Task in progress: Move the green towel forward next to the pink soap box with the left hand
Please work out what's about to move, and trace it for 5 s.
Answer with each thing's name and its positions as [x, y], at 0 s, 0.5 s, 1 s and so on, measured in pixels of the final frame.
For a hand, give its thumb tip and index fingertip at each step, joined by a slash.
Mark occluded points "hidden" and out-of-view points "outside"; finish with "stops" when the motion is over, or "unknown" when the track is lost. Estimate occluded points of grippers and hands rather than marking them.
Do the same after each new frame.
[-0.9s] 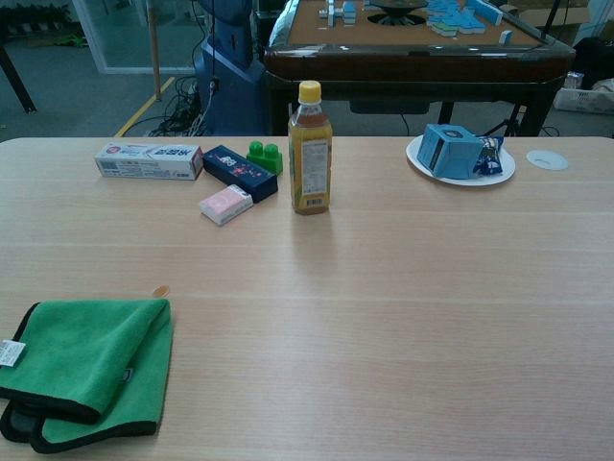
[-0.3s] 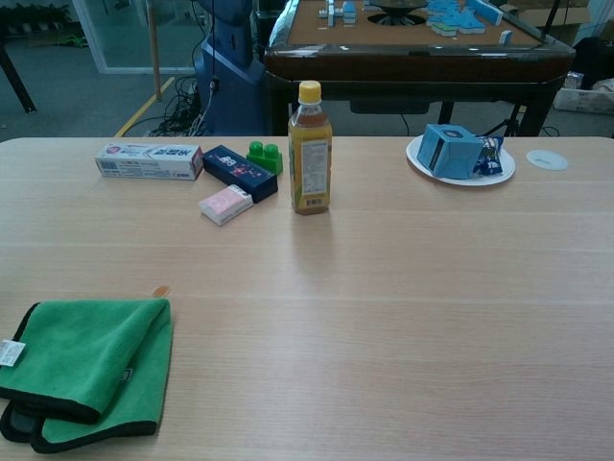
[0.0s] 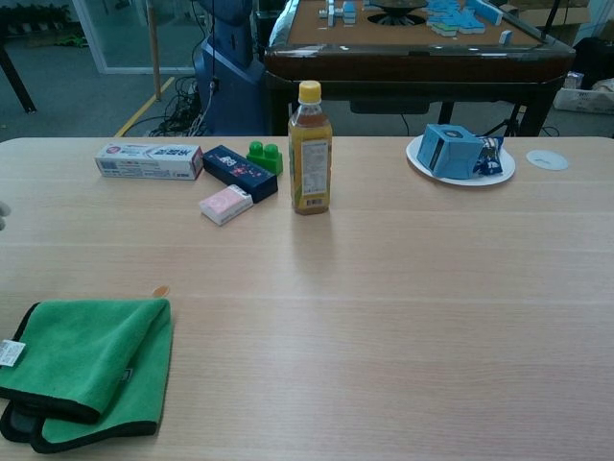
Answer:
green towel with black trim: [88, 370] [88, 370] [88, 370] [84, 380] [78, 395] [100, 341] [127, 325] [162, 297] [127, 283] [114, 237] [132, 211]
left robot hand: [0, 307]/[3, 227] [22, 347]/[84, 279] [53, 371]/[123, 304] [76, 382]/[119, 334] [83, 383]/[82, 356] [103, 320]/[94, 297] [141, 308]/[135, 288] [175, 283]/[169, 264] [139, 269]/[134, 250] [121, 220]/[111, 201] [143, 191]/[133, 174]

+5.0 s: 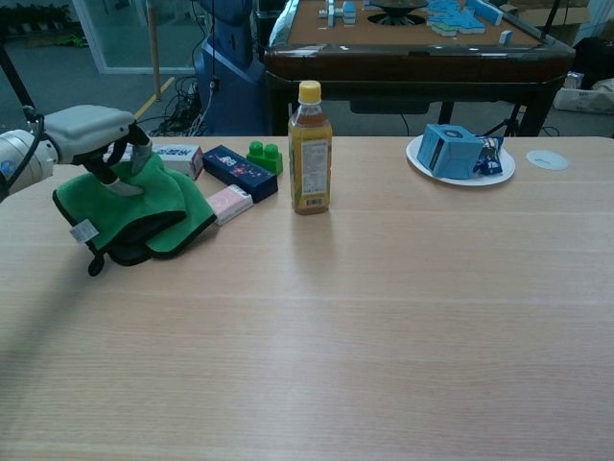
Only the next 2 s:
green towel with black trim: [132, 211] [147, 218] stops
left robot hand: [143, 191]/[133, 174] [144, 198]/[173, 133] [122, 199]/[149, 128] outside outside

